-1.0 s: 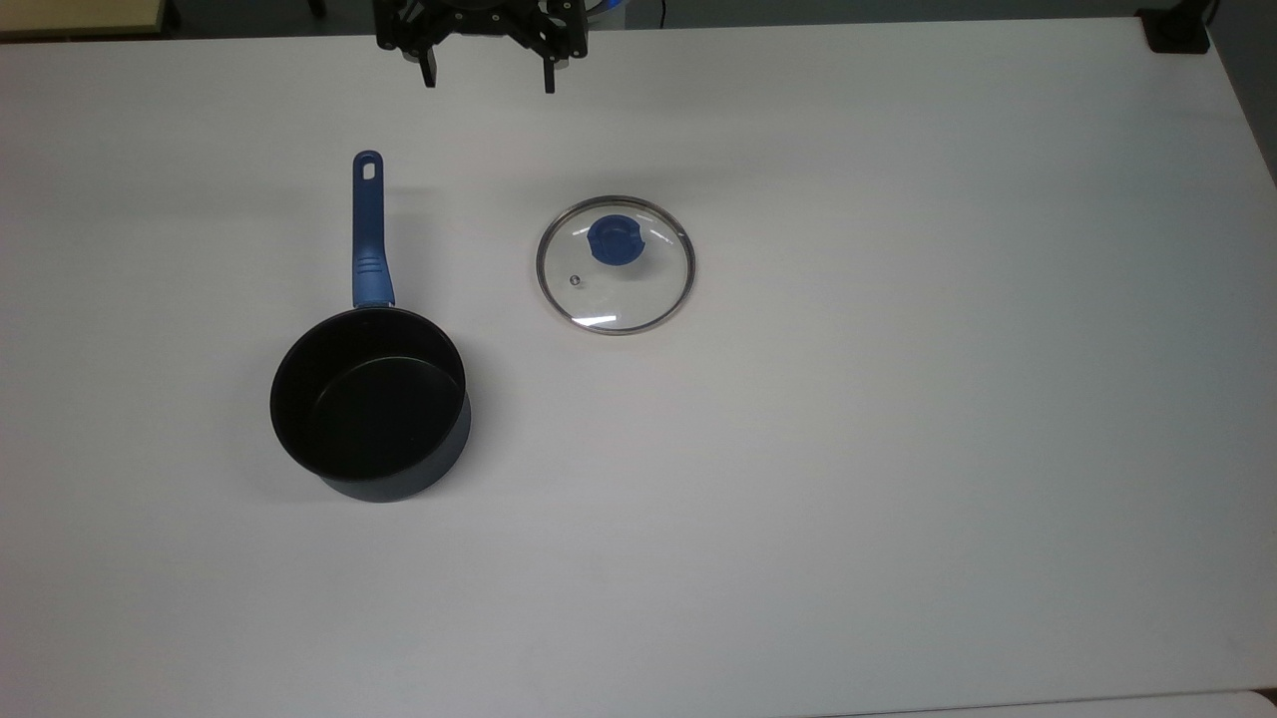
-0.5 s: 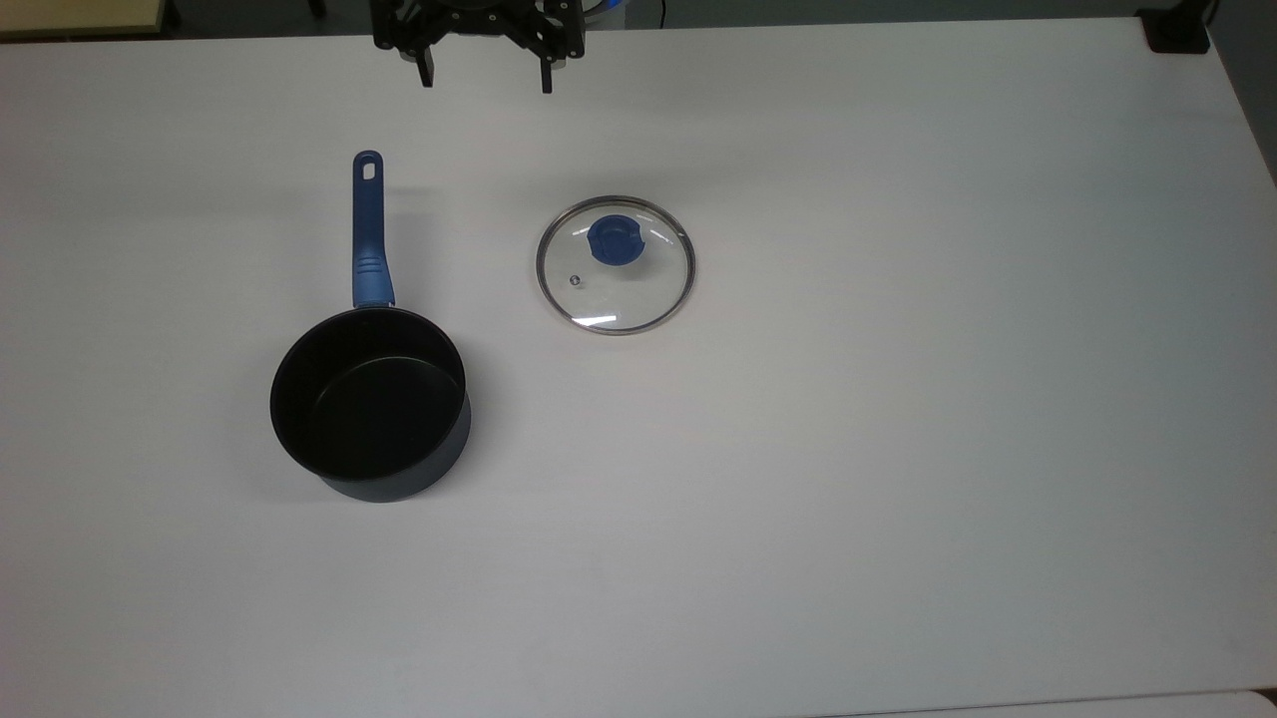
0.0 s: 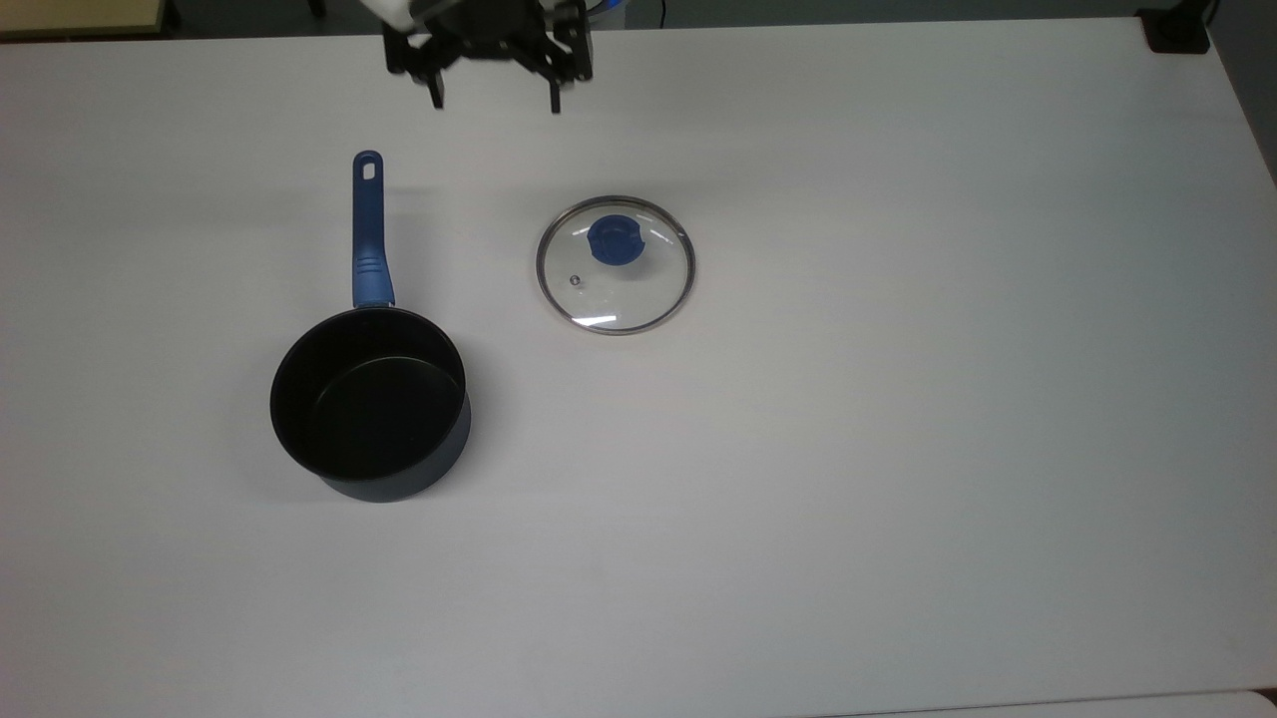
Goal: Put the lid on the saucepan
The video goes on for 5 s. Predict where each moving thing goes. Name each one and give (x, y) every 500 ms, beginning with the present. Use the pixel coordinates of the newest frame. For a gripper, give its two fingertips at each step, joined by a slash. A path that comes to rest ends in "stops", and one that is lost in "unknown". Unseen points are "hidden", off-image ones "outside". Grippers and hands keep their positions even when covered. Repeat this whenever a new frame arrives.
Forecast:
glass lid with blue knob: (615, 261) (615, 261) (615, 261) (615, 261) (617, 260) (617, 257) (603, 238) (533, 232) (448, 265) (413, 299) (377, 357)
gripper: (445, 99)/(551, 103) (529, 183)/(621, 168) (576, 224)/(652, 206) (584, 250)/(654, 230) (597, 254)/(648, 239) (596, 255)/(646, 240) (577, 223)/(633, 209) (506, 210)/(566, 200) (410, 234)/(474, 231) (375, 272)/(440, 272) (337, 333)/(404, 335)

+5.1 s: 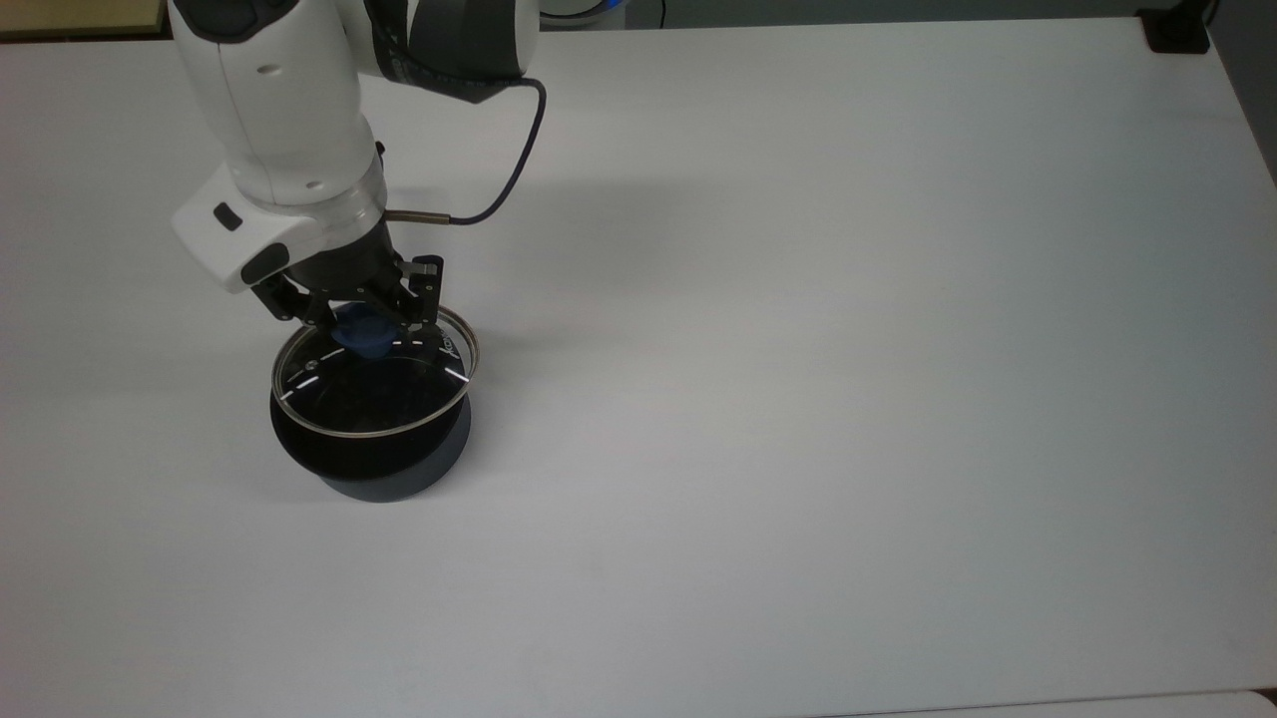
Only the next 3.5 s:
gripper: (338, 335)/(404, 338) (336, 353)/(401, 356) (340, 361)/(404, 364) (344, 367)/(407, 370) (332, 383)/(427, 386) (302, 333)/(410, 338) (360, 173)/(472, 170) (420, 34)/(531, 27)

